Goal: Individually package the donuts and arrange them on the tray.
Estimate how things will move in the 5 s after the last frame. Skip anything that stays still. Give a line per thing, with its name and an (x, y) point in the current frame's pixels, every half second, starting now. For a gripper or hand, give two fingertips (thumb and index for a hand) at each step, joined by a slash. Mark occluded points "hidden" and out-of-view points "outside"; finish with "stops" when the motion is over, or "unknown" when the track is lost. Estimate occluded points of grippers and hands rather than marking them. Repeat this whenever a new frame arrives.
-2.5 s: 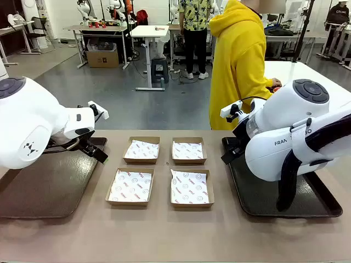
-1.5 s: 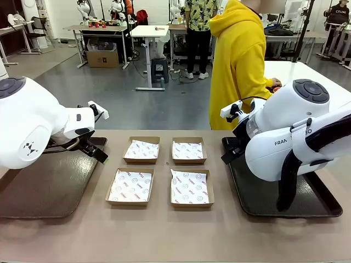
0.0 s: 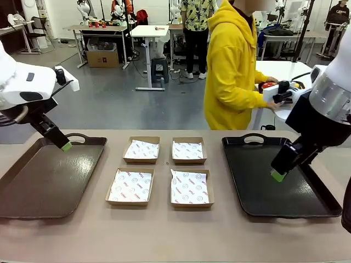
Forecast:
small black serving tray: (280, 91) (251, 90) (223, 90) (191, 89) (176, 92) (167, 100) (159, 104) (155, 111) (159, 108) (169, 105) (172, 103)
chocolate donut with colorful sprinkles: hidden hidden hidden (180, 87) (163, 89) (151, 98) (142, 104) (138, 112) (142, 110) (153, 106) (156, 104)
yellow frosted donut: (293, 87) (263, 87) (233, 88) (200, 88) (185, 91) (177, 100) (171, 105) (167, 112) (171, 108) (182, 105) (184, 104)
red glazed donut: (270, 87) (248, 85) (226, 84) (199, 81) (187, 83) (180, 90) (172, 94) (168, 100) (169, 98) (179, 94) (182, 93)
dark donut with pink and white sprinkles: hidden hidden hidden (179, 79) (166, 82) (156, 89) (145, 93) (140, 99) (142, 98) (152, 94) (156, 93)
hand on the left: (279, 103)/(280, 108) (240, 96)/(240, 100) (202, 89)/(200, 93) (166, 82)/(162, 87) (150, 85)/(146, 88) (138, 92)/(133, 94) (124, 96)/(120, 99) (120, 105)/(115, 109) (122, 104)/(117, 108) (133, 101)/(129, 105) (137, 101)/(133, 105)
hand on the right: (273, 82)/(279, 83) (255, 84)/(261, 86) (238, 86)/(243, 89) (215, 87)/(220, 90) (204, 88)/(209, 93) (199, 95)/(205, 101) (194, 100)/(201, 105) (189, 105)/(197, 109) (191, 102)/(199, 106) (200, 101)/(208, 104) (202, 100)/(210, 103)
robot's left gripper: (66, 147)/(48, 129) (66, 148)/(48, 130) (79, 143)/(62, 138) (67, 104)/(64, 126) (44, 103)/(44, 131) (38, 115)/(35, 141) stops
robot's right gripper: (303, 162)/(276, 177) (305, 162)/(278, 178) (294, 158)/(270, 158) (311, 125)/(312, 92) (346, 162)/outside outside stops

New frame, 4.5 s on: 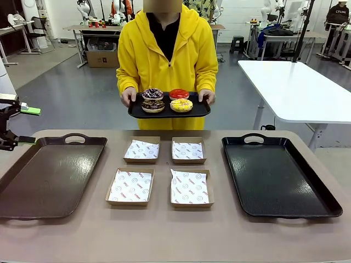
chocolate donut with colorful sprinkles: (153, 106) (156, 104) (157, 101) stops
robot's left gripper: (39, 115)/(36, 141) (39, 115)/(36, 141) (53, 114)/(44, 138) (90, 130)/(65, 144) (118, 171)/(88, 171) (121, 181)/(94, 179) (121, 179)/(93, 177) (122, 182)/(95, 180) (113, 190)/(107, 190) (113, 187)/(112, 187) (113, 186)/(112, 185)

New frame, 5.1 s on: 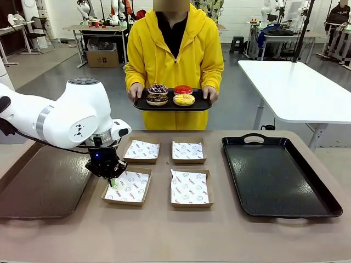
paper-lined cardboard box: (127, 186) (131, 168) (138, 131) (141, 118) (141, 119) (141, 119) (141, 119) (141, 120) (140, 121) (131, 120) (98, 109)
small black serving tray: (173, 100) (171, 100) (171, 100) (172, 99) (173, 100) (174, 101) (174, 101) (175, 102) (172, 102) (165, 103) (164, 104)
chocolate donut with colorful sprinkles: (157, 100) (155, 100) (155, 99) (157, 98) (158, 98) (155, 95) (151, 105) (148, 115) (144, 121) (135, 120) (105, 109)
yellow frosted donut: (184, 100) (182, 101) (182, 100) (183, 99) (184, 100) (185, 102) (186, 102) (187, 102) (184, 102) (176, 103) (176, 104)
red glazed donut: (183, 90) (182, 91) (182, 91) (183, 89) (183, 90) (183, 92) (183, 92) (184, 92) (181, 93) (175, 94) (174, 94)
dark donut with pink and white sprinkles: (157, 89) (157, 89) (157, 89) (158, 88) (159, 90) (159, 91) (159, 92) (159, 93) (155, 93) (149, 94) (148, 94)
hand on the left: (139, 98)/(134, 101) (137, 97)/(133, 100) (137, 95)/(133, 99) (143, 89)/(141, 95) (166, 92)/(164, 96) (166, 90)/(163, 93) outside outside outside (129, 98)/(125, 102) (126, 100)/(122, 104)
hand on the right: (205, 98)/(211, 101) (206, 97)/(209, 101) (204, 99)/(209, 101) (205, 98)/(210, 100) (205, 98)/(210, 100) (205, 99)/(210, 101) (206, 99)/(211, 101) (206, 99)/(212, 100) (204, 100)/(209, 101) (197, 101)/(202, 103) (197, 101)/(202, 103)
robot's left gripper: (113, 185)/(112, 185) (113, 170)/(113, 170) (120, 125)/(120, 125) (125, 114)/(124, 114) (126, 115)/(125, 115) (125, 115)/(125, 115) (125, 115)/(125, 115) (125, 115)/(125, 115) (125, 115)/(125, 115) (116, 116)/(116, 116) (79, 101)/(79, 101)
robot's right gripper: outside outside outside outside outside outside outside outside outside outside/(350, 143) (297, 133)/(276, 108)

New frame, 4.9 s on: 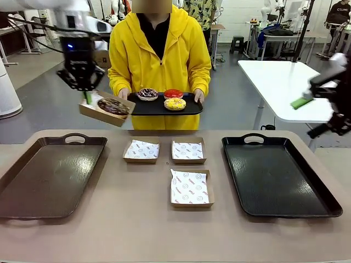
paper-lined cardboard box: (107, 108) (63, 114) (56, 119) (54, 124) (53, 134) (32, 162) (33, 175) (36, 175) (47, 170) (52, 168) (53, 184)
small black serving tray: (163, 104) (167, 102) (173, 101) (176, 100) stops
chocolate donut with colorful sprinkles: (113, 107) (72, 113) (65, 119) (63, 125) (61, 136) (39, 163) (42, 175) (45, 177) (54, 173) (59, 170) (59, 186)
yellow frosted donut: (175, 104) (178, 102) (185, 101) (188, 101) stops
red glazed donut: (173, 95) (177, 93) (183, 92) (187, 91) stops
dark donut with pink and white sprinkles: (148, 94) (151, 93) (158, 91) (162, 90) stops
hand on the left: (125, 100)/(121, 104) (129, 100)/(126, 104) (136, 97)/(133, 101) (140, 95)/(137, 100) stops
hand on the right: (196, 101)/(201, 103) (200, 100)/(205, 101) (204, 99)/(210, 101) (207, 98)/(214, 101) (207, 98)/(214, 101) outside (207, 96)/(213, 100) (206, 97)/(213, 100) (207, 98)/(213, 101) outside (207, 98)/(213, 101)
robot's left gripper: (89, 103)/(88, 103) (47, 108)/(47, 108) (35, 117)/(35, 117) (36, 117)/(36, 117) (36, 133)/(35, 133) (14, 158)/(14, 158) (16, 171)/(16, 171) (20, 174)/(19, 174) (28, 170)/(28, 170) (35, 167)/(34, 167) (36, 183)/(35, 183)
robot's right gripper: (310, 136)/(292, 109) (257, 137)/(229, 121) (249, 137)/(222, 121) (250, 136)/(223, 121) (231, 153)/(199, 147) (221, 173)/(189, 172) (226, 181)/(197, 179) (225, 183)/(197, 181) (225, 186)/(197, 183) (223, 194)/(195, 191) (222, 196)/(195, 193)

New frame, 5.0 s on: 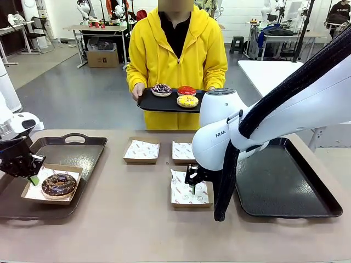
paper-lined cardboard box: (53, 184) (49, 192) (48, 195) stops
paper-lined cardboard box: (191, 188) (191, 188) (191, 188) (191, 188) (189, 188) (188, 188) (191, 159) (195, 121) (190, 117) (187, 114) (187, 114)
chocolate donut with colorful sprinkles: (59, 186) (56, 193) (55, 196) stops
yellow frosted donut: (188, 101) (188, 101) (187, 101) (187, 102) (186, 101) (186, 100) (186, 100) (186, 99) (184, 98) stops
hand on the left: (140, 95)/(137, 101) (140, 95)/(137, 101) (139, 96)/(137, 101) (139, 96)/(136, 101) (139, 95)/(136, 101) (139, 94)/(136, 100) (139, 94)/(135, 99) (138, 94)/(135, 99) (154, 88)/(158, 87) (169, 87)/(177, 83) (184, 93)/(191, 91)
robot's left gripper: (36, 183)/(35, 183) (33, 191)/(32, 191) (43, 188)/(17, 190) (40, 187)/(22, 189) (45, 183)/(17, 186) (46, 181)/(19, 187) outside outside outside stops
robot's right gripper: (222, 196)/(195, 193) (222, 195)/(195, 192) (217, 193)/(195, 190) (211, 194)/(203, 193) (208, 193)/(208, 193) (207, 191)/(207, 191) (223, 158)/(222, 158) (216, 122)/(216, 122) (206, 115)/(205, 114) stops

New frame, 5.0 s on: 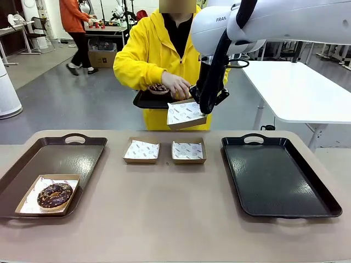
paper-lined cardboard box: (187, 114) (187, 114) (187, 114) (187, 115) (192, 117) (215, 126) (239, 135) (257, 147) (269, 164) (273, 170) (273, 168)
small black serving tray: (172, 98) (175, 99) (176, 101) (173, 102) (169, 103) (165, 102) (162, 101) (163, 100) (170, 100) (174, 100) (175, 100)
yellow frosted donut: (183, 96) (178, 89) (184, 109) (185, 113) (190, 115) (212, 125) (234, 135) (252, 147) (263, 164) (267, 170) (267, 169)
red glazed donut: hidden (185, 90) (186, 91) (184, 92) (180, 94) (176, 93) (172, 92) (173, 91) (181, 91) (184, 91) (185, 91)
dark donut with pink and white sprinkles: (159, 88) (160, 89) hidden (159, 92) (154, 94) (150, 93) (146, 92) (147, 91) (155, 91) (159, 90) (160, 90)
hand on the left: (184, 93)/(191, 91) (183, 86)/(190, 88) (179, 96)/(187, 100) (155, 93)/(161, 96) (133, 98)/(130, 102) (129, 98)/(126, 102) (125, 97)/(122, 101) (126, 96)/(123, 100) (134, 95)/(131, 99) (138, 94)/(134, 99) (139, 94)/(135, 99)
hand on the right: outside outside outside outside outside outside outside (196, 98)/(202, 100) (205, 98)/(210, 100) (209, 98)/(213, 100) (211, 98)/(214, 101)
robot's left gripper: outside outside outside outside outside outside outside (36, 92)/(19, 115) (85, 117)/(62, 130) (108, 141)/(85, 148) (115, 146)/(92, 149)
robot's right gripper: (205, 114)/(205, 114) (205, 114)/(205, 114) (205, 114)/(205, 114) (205, 114)/(205, 114) (206, 114)/(205, 114) (212, 113)/(211, 113) (245, 124)/(244, 124) (281, 149)/(281, 149) (291, 167)/(291, 167) stops

